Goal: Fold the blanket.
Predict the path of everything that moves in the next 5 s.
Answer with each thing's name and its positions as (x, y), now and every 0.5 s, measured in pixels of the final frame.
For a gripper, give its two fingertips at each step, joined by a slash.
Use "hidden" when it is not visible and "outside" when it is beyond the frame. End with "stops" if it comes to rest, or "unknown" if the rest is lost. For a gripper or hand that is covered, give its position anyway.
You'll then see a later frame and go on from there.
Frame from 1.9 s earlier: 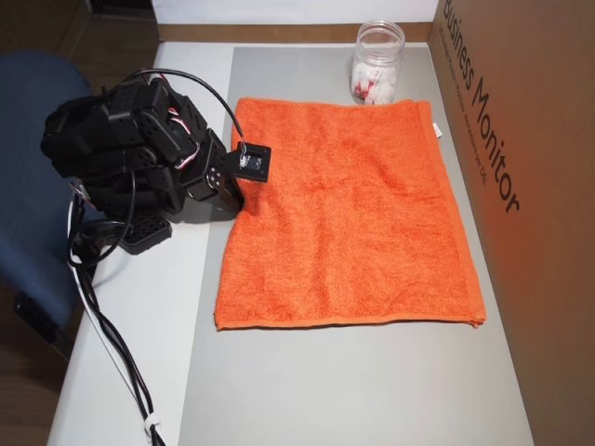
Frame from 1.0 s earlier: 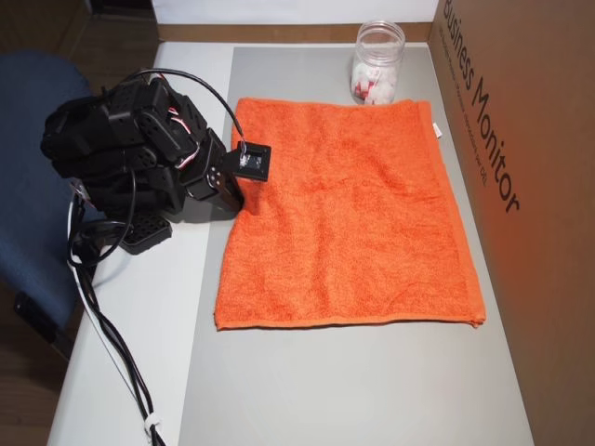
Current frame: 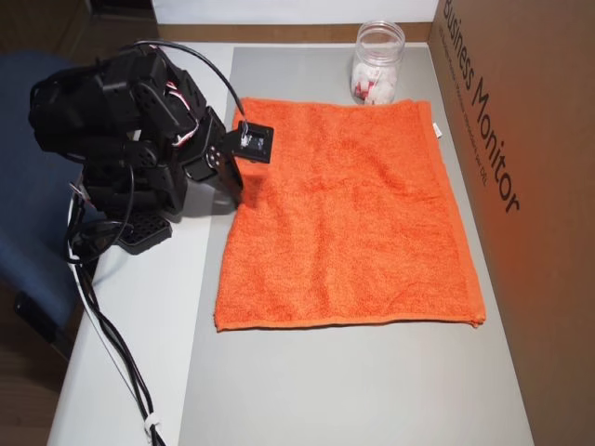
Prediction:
black robot gripper: (238, 202)/(242, 196) (249, 171)/(253, 165) (259, 134)/(262, 128) (253, 95)/(257, 90) (241, 72)/(246, 68) (235, 67)/(246, 65) (229, 60)/(259, 60) (218, 56)/(248, 65) (212, 72)/(242, 79) (219, 81)/(248, 88) (222, 93)/(251, 101)

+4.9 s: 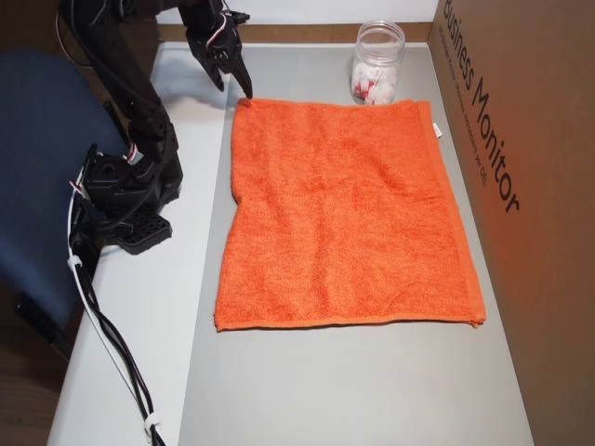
orange towel: (345, 217) (345, 217) (345, 217) (345, 217) (341, 217) (339, 216) (338, 216) (339, 215) (337, 210) stops
black robot gripper: (222, 91)/(251, 98) (223, 103)/(251, 112) (226, 108)/(254, 116) (234, 109)/(257, 118) (237, 110)/(249, 115) (237, 110)/(245, 114) (239, 103)/(245, 108) (254, 85)/(258, 88) (254, 73)/(258, 74) (250, 79)/(255, 76) (260, 86)/(265, 83)

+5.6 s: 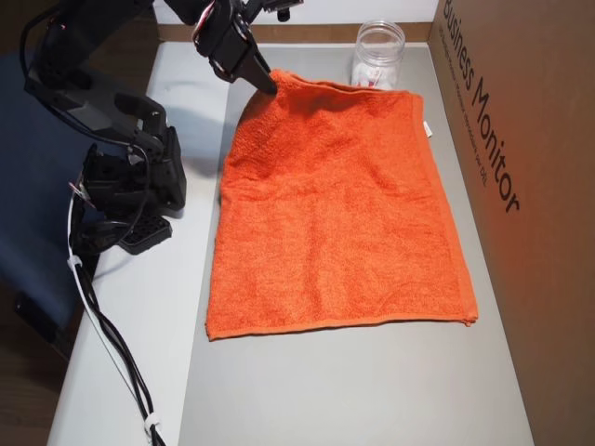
orange towel: (336, 212) (342, 216) (350, 230) (357, 237) (365, 244) (371, 248) (373, 249) (378, 255) (385, 265) (390, 273) (390, 273)
black robot gripper: (272, 95)/(277, 90) (302, 97)/(307, 91) (329, 134)/(333, 126) (363, 144)/(365, 133) (397, 154)/(398, 139) (424, 166)/(422, 147) (436, 204)/(433, 184) (449, 235)/(446, 215) (468, 249)/(464, 230) (482, 264)/(479, 245) (480, 284)/(475, 264)

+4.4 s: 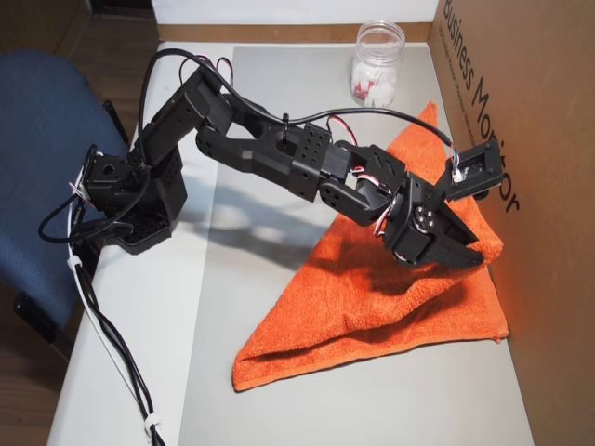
black robot gripper: (482, 261)/(479, 242) (482, 277)/(478, 257) (468, 310)/(465, 292) (467, 332)/(469, 289) (453, 318)/(458, 274) (428, 306)/(439, 262) (381, 304)/(401, 262) (330, 304)/(356, 267) (283, 307)/(308, 283) (247, 319)/(269, 309) (236, 325)/(256, 320)

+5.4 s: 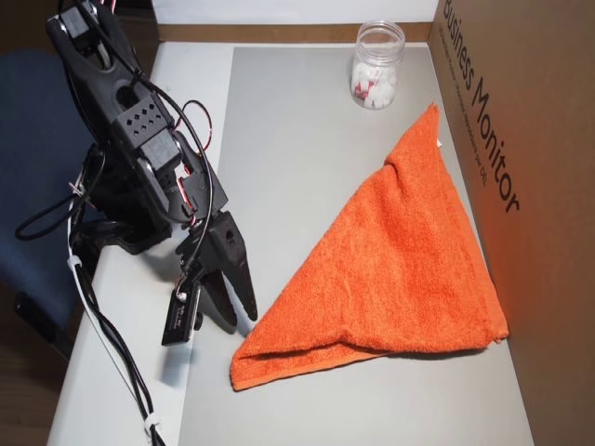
orange towel: (390, 276) (390, 276) (390, 276) (390, 276) (391, 276) (391, 276) (400, 269) (409, 258) (416, 245) (423, 232) (423, 219)
black robot gripper: (235, 326)/(256, 321) (239, 335)/(259, 330) (243, 343)/(263, 340) (247, 352)/(267, 349) (250, 346)/(269, 345) (252, 339)/(271, 340) (280, 297)/(299, 295) (317, 242)/(335, 234) (359, 181)/(375, 168) (401, 121)/(416, 101) (413, 98)/(422, 81)

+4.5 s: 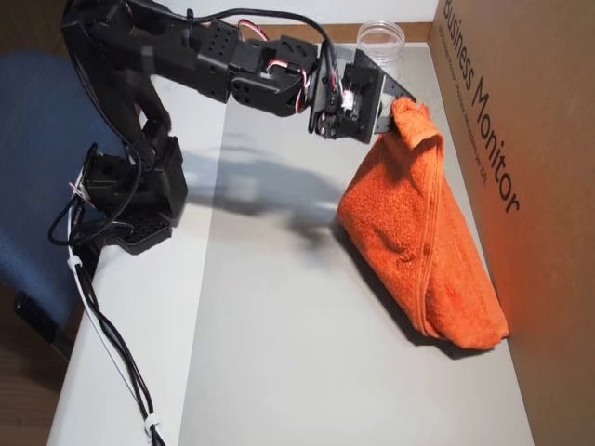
orange towel: (423, 232) (423, 219) (424, 205) (423, 198) (422, 202) (421, 206) stops
black robot gripper: (401, 121)/(416, 101) (413, 98)/(422, 81) (426, 76)/(428, 61) (430, 68)/(429, 55) (423, 82)/(421, 70) (416, 96)/(414, 86) (414, 101)/(411, 91) (419, 93)/(412, 79) (425, 85)/(413, 67) (425, 91)/(413, 73) (417, 116)/(412, 105)

